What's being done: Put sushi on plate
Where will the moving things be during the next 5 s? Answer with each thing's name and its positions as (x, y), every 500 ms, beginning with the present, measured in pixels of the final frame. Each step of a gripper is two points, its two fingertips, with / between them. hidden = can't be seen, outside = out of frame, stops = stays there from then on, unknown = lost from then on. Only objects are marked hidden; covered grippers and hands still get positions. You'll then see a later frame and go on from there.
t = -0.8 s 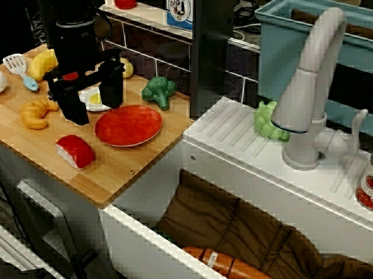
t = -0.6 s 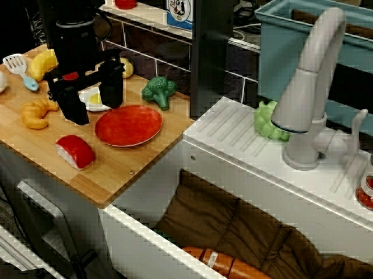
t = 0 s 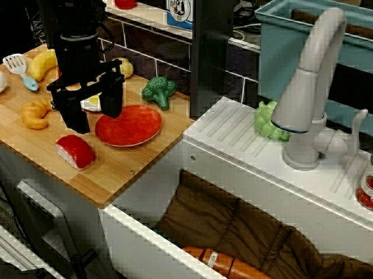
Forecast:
red and white sushi piece: (75, 152) (75, 152) (75, 152) (75, 152) (75, 152) (75, 152) (77, 151) (80, 148) (84, 145) (92, 133) (101, 121)
black robot gripper: (83, 132)/(114, 116) (61, 140)/(93, 125) (47, 156)/(80, 139) (41, 166)/(74, 148) (62, 152)/(93, 137) (67, 154)/(96, 137) (71, 156)/(98, 138) (74, 158)/(99, 142) (77, 159)/(100, 145) (85, 146)/(108, 133) (93, 133)/(117, 120)

